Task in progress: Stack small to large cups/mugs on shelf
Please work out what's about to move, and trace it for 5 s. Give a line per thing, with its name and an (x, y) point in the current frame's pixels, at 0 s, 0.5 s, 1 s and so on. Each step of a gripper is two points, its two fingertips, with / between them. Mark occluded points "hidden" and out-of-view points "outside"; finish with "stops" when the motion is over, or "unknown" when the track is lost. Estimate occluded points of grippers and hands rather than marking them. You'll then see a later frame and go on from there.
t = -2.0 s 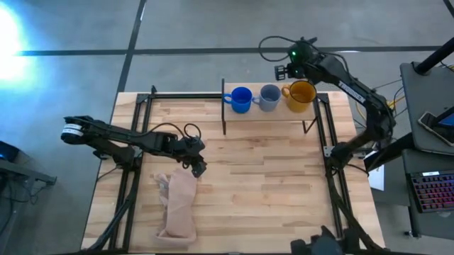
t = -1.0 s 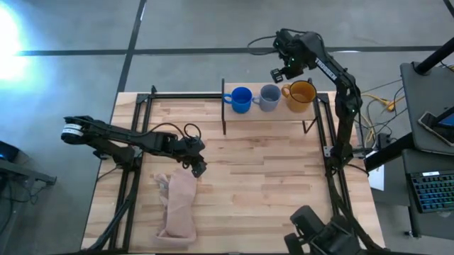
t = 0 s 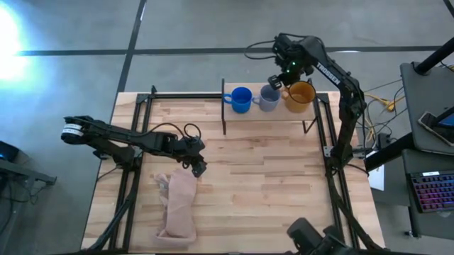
robot's right gripper: (284, 86)/(284, 86) (282, 88)/(282, 88) (285, 88)/(285, 88) (289, 84)/(289, 84) (291, 89)/(291, 89) (286, 80)/(286, 80) (286, 84)/(286, 84) (287, 116)/(287, 116) (310, 123)/(310, 123) (312, 116)/(313, 116) (314, 111)/(314, 111)

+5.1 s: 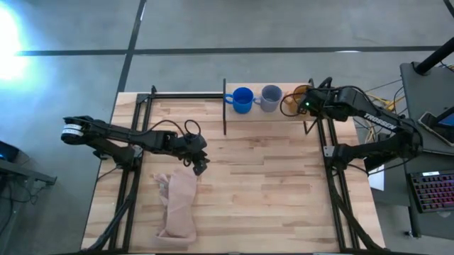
robot's left gripper: (209, 156)/(211, 160) (209, 156)/(211, 160) (209, 156)/(211, 160) (209, 156)/(212, 160) (210, 155)/(212, 160) (212, 153)/(215, 158) (209, 119)/(209, 125) (177, 129)/(173, 136) (161, 137)/(156, 143) (165, 141)/(162, 147) (180, 153)/(178, 157)
robot's right gripper: (315, 110)/(315, 110) (317, 106)/(317, 106) (318, 105)/(318, 105) (317, 103)/(317, 103) (317, 101)/(317, 101) (325, 84)/(325, 84) (295, 87)/(295, 87) (274, 135)/(274, 135) (298, 134)/(298, 134) (306, 137)/(306, 137) (291, 142)/(291, 142)

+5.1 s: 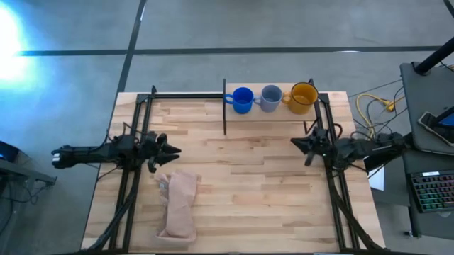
robot's right gripper: (291, 139)/(291, 139) (294, 134)/(294, 134) (299, 129)/(299, 129) (311, 118)/(311, 118) (330, 105)/(330, 105) (348, 94)/(348, 94) stops

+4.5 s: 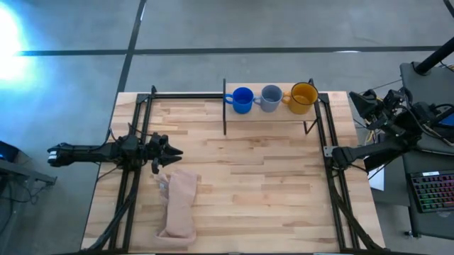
robot's right gripper: (350, 93)/(350, 93) (350, 93)/(350, 93) (350, 93)/(350, 93) (350, 93)/(350, 93) (333, 108)/(333, 108) (294, 128)/(294, 128) (290, 135)/(290, 135) (283, 147)/(283, 147) stops

